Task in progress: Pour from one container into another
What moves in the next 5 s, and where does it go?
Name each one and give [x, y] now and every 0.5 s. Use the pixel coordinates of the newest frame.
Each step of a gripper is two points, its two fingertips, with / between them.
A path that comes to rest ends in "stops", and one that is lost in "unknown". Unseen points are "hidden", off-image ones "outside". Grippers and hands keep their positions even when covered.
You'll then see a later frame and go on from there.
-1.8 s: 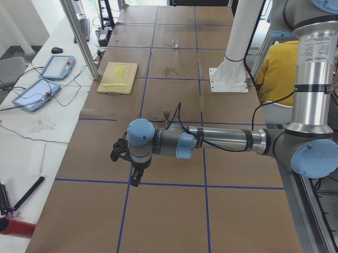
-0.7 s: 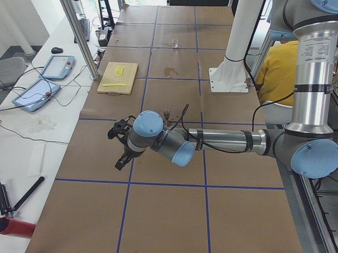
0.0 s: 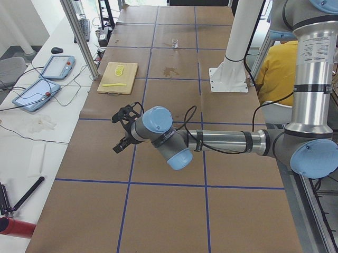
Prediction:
robot's left gripper: [117, 147]/[132, 134] [123, 126]/[136, 114] [137, 114]/[146, 103] [150, 111]/[157, 100] [159, 114]/[164, 103] [160, 118]/[165, 108] [162, 122]/[166, 111] [163, 125]/[166, 114] [162, 122]/[164, 116] stops

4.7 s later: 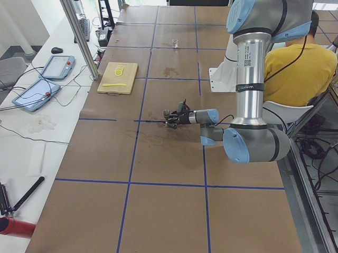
steel jigger: [166, 119] [166, 118] [166, 118] [167, 113] [169, 107] [171, 101] [167, 89] [160, 76] [161, 67] [162, 58] [163, 55]
robot's left gripper: [163, 122]/[164, 118] [163, 122]/[164, 118] [163, 121]/[165, 118] [163, 118]/[164, 115] [164, 111]/[165, 108] [169, 102]/[171, 100] [167, 90]/[169, 89] [158, 77]/[161, 76] [152, 66]/[155, 66] [160, 62]/[163, 62] [163, 61]/[165, 60]

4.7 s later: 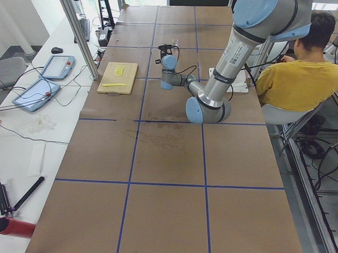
robot's right gripper: outside [160, 2]/outside [159, 13]/[161, 10] [163, 27]/[165, 23] [169, 33]/[170, 28] [172, 38]/[173, 32] [172, 40]/[173, 34] [171, 43]/[172, 36] [171, 44]/[172, 38] stops

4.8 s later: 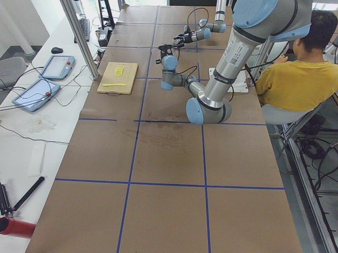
small clear glass cup: [175, 44] [175, 44] [175, 44] [175, 44] [175, 44] [175, 44] [175, 42] [174, 40] [173, 40] [170, 41] [167, 43]
robot's right gripper: [172, 46]/[173, 39] [172, 46]/[172, 40] [171, 46]/[172, 40] [171, 46]/[172, 41] [171, 46]/[172, 42] [171, 46]/[171, 42] [170, 44]/[171, 41] [170, 42]/[170, 39] [170, 42]/[170, 38] [170, 45]/[169, 41] [166, 46]/[165, 42]

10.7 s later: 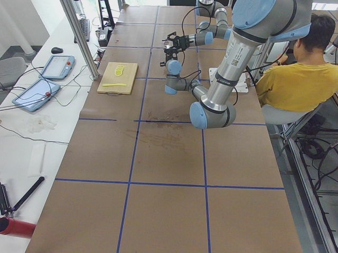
steel jigger: [168, 57] [168, 57] [168, 57] [168, 57] [168, 57] [167, 57] [166, 57] [164, 58] [162, 61] [159, 67] [157, 73]
small clear glass cup: [167, 44] [167, 44] [167, 43] [167, 43] [167, 42] [167, 40] [165, 39] [164, 38] stops
robot's left gripper: [167, 63]/[170, 63] [167, 63]/[169, 63] [167, 63]/[169, 63] [167, 64]/[169, 63] [167, 64]/[169, 63] [167, 63]/[169, 63] [165, 63]/[168, 63] [163, 63]/[166, 63] [160, 63]/[162, 63] [156, 66]/[158, 66] [155, 75]/[158, 75]
robot's right gripper: [162, 47]/[161, 40] [162, 47]/[161, 40] [162, 47]/[161, 40] [162, 47]/[161, 40] [163, 45]/[162, 38] [163, 45]/[162, 38] [162, 44]/[161, 37] [159, 42]/[158, 35] stops

